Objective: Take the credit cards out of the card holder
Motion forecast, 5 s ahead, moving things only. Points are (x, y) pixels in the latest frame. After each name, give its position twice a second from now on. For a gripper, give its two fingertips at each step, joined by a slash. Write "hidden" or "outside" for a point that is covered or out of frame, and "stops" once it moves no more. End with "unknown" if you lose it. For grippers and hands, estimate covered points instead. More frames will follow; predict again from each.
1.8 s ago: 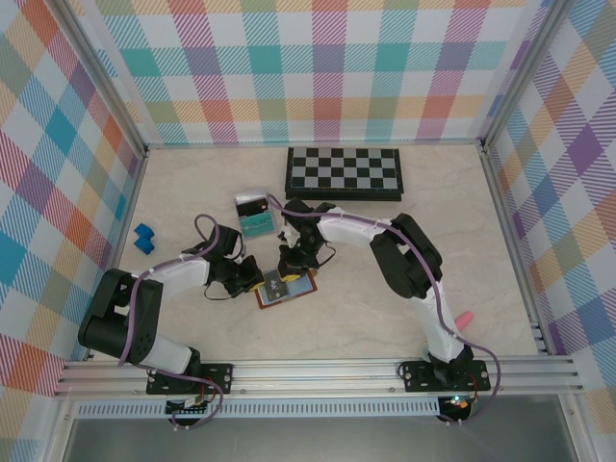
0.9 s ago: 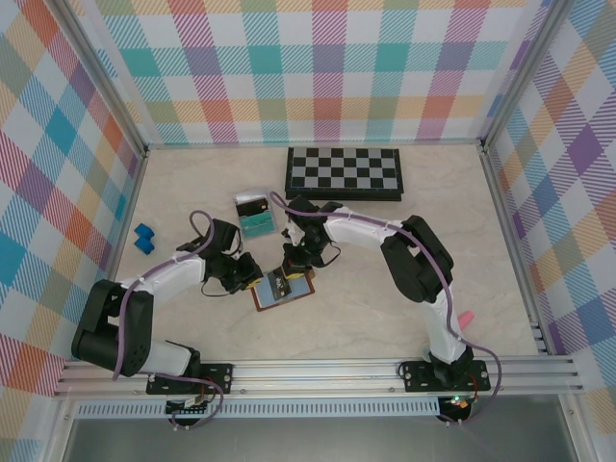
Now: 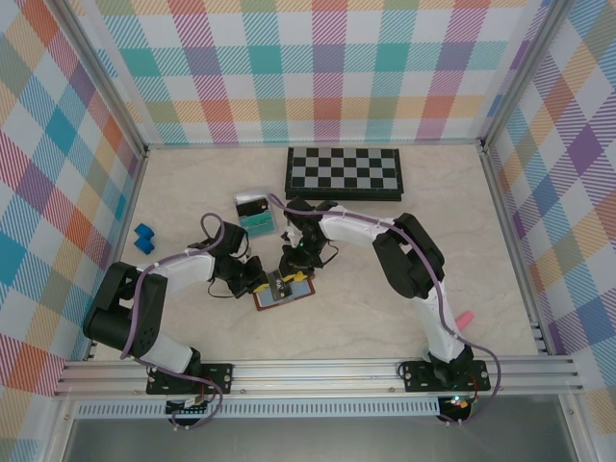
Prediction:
black credit card: (279, 285) (280, 283) (292, 262) (290, 252) (288, 243) (280, 236) (257, 230) (245, 204) (258, 193) (254, 201) (253, 205)
robot's left gripper: (267, 286)/(267, 286) (267, 285)/(267, 285) (261, 270)/(270, 261) (275, 248)/(282, 236) (279, 240)/(281, 235) (277, 237)/(277, 237) (247, 236)/(247, 236) (240, 199)/(240, 199) (255, 196)/(255, 196) stops
robot's right gripper: (285, 280)/(291, 280) (288, 280)/(288, 280) (299, 257)/(299, 257) (295, 240)/(295, 240) (296, 234)/(296, 234) (295, 234)/(303, 240) (319, 229)/(347, 240) (332, 230)/(361, 241) (338, 233)/(367, 245) (341, 236)/(369, 249) (338, 239)/(366, 254)

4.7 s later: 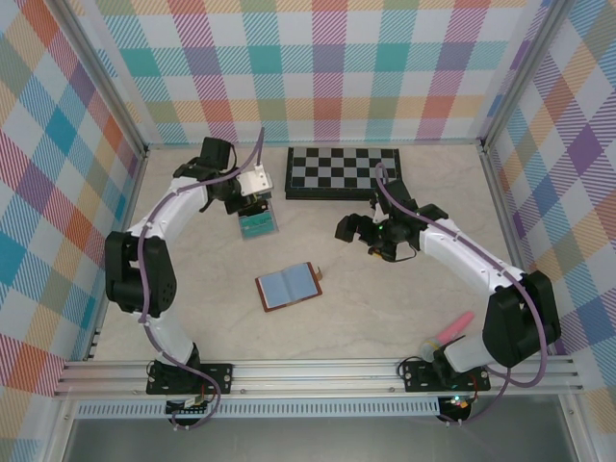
brown card holder with blue sleeves: (289, 287) (289, 287) (289, 287) (289, 287) (289, 287) (289, 287) (289, 287) (290, 287) (295, 286) (301, 284) (303, 283)
robot's left gripper: (253, 196)/(253, 196) (251, 198)/(251, 198) (249, 201)/(249, 203) (248, 185)/(252, 193) (248, 210)/(257, 214) (227, 253)/(237, 251) (253, 281)/(259, 277) (263, 290)/(268, 287) (272, 286)/(273, 286) (278, 281)/(279, 280) (253, 240)/(267, 233)
robot's right gripper: (340, 237)/(369, 250) (337, 239)/(365, 254) (337, 240)/(364, 255) (329, 245)/(358, 257) (296, 269)/(325, 266) (292, 269)/(317, 266) (286, 269)/(305, 266) (291, 278)/(309, 275) (293, 283)/(309, 280) (294, 282)/(308, 280) (301, 234)/(332, 234)

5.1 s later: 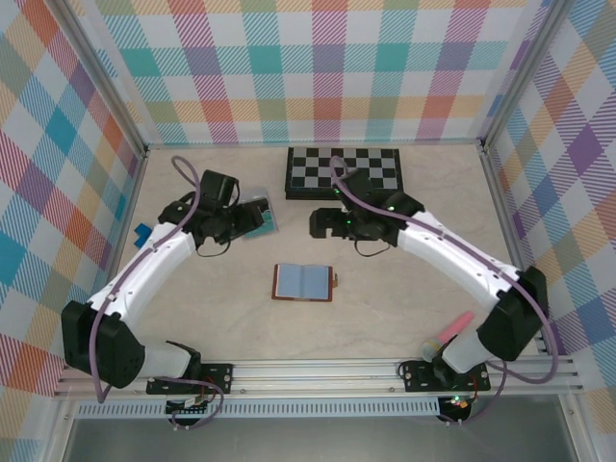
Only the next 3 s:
robot's left gripper: (237, 230)/(257, 221) (182, 226)/(218, 214) (174, 236)/(208, 227) (183, 234)/(217, 228) (197, 231)/(230, 229) stops
robot's right gripper: (317, 226)/(352, 227) (404, 216)/(441, 225) (436, 235)/(471, 246) (421, 227)/(455, 231) (410, 224)/(442, 225) (406, 223)/(438, 223) (405, 223)/(437, 223)

